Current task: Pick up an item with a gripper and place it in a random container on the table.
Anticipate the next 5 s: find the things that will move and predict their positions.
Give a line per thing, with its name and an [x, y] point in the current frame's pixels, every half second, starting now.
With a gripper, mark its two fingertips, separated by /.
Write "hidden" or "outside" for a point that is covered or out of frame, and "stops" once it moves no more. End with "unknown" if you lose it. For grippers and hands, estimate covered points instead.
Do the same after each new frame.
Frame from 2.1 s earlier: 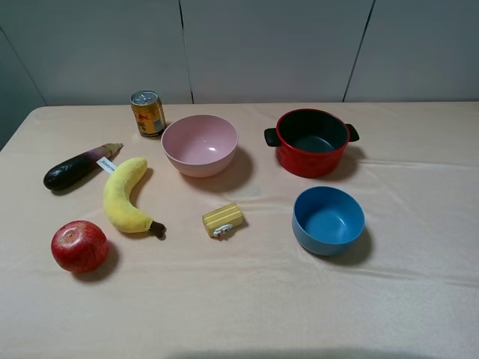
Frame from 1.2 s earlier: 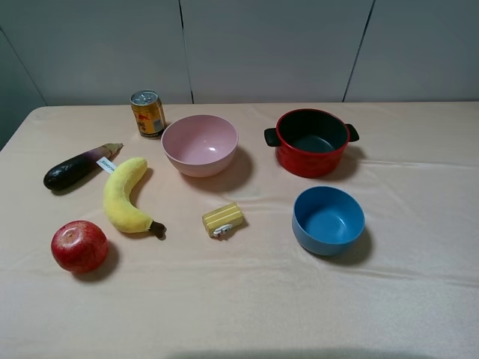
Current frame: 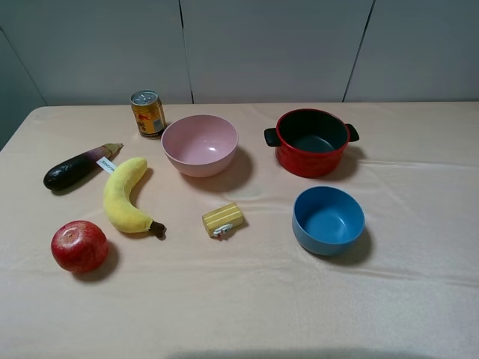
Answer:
black robot gripper: outside outside outside [19, 245]/[0, 247] [16, 248]/[0, 249] [11, 251]/[0, 251] [15, 245]/[0, 247] [58, 249]/[19, 253] [79, 252]/[45, 251] [93, 260]/[53, 251] [107, 268]/[54, 251]

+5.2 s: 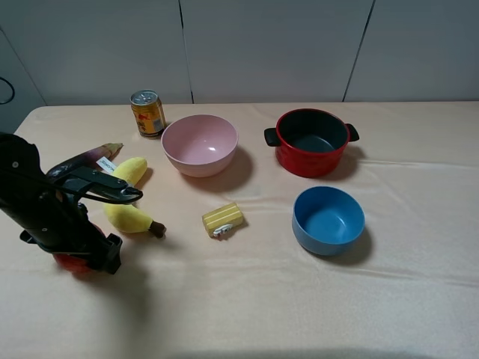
red pomegranate: [79, 247] [83, 245] [84, 246] [81, 246] [84, 230] [136, 188] [193, 149] [253, 129] [275, 126] [287, 120] [301, 117]
black robot gripper: [113, 272]/[55, 251] [111, 267]/[60, 248] [109, 266]/[61, 248] [107, 266]/[59, 247] [113, 251]/[60, 230] [163, 210]/[113, 187] [219, 173]/[170, 148] [275, 152]/[233, 128] [292, 149]/[259, 121] [304, 140]/[273, 114] [320, 137]/[287, 111]

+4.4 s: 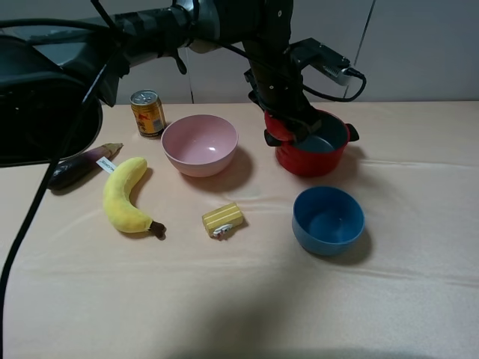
red pomegranate: [284, 120] [297, 118] [308, 117] [311, 123] [313, 136] [313, 138] [317, 141] stops
black robot gripper: [300, 141]/[269, 114] [315, 138]/[283, 112] [327, 137]/[295, 111] [329, 143]/[298, 117] [331, 151]/[295, 122] [332, 152]/[295, 122] [323, 156]/[290, 124] [300, 158]/[265, 122] [275, 159]/[238, 119] [213, 175]/[174, 137] [113, 218]/[64, 199]

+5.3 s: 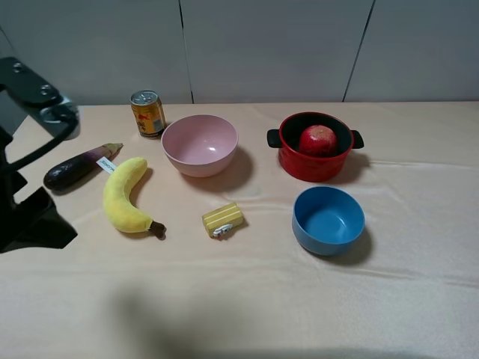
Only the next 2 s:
black robot gripper: [63, 248]/[4, 248] [13, 317]/[0, 315] outside outside outside

